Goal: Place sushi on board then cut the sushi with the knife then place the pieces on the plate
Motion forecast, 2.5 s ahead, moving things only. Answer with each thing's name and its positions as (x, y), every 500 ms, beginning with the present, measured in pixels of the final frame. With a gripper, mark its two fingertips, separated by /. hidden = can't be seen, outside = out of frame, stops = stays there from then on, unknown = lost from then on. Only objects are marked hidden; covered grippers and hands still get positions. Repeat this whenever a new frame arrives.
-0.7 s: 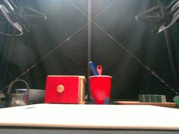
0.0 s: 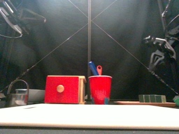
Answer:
green toy sushi roll: (152, 99) (152, 99) (152, 99) (153, 96) (155, 90) (157, 84)
left gripper: (45, 20)/(45, 22) (46, 24)/(45, 25) (45, 27)/(44, 28) (44, 28)/(43, 29) stops
right gripper: (150, 71)/(150, 71) (157, 85)/(152, 83) (154, 95)/(147, 91) (153, 97)/(148, 94) (153, 91)/(150, 88) (153, 85)/(153, 82)

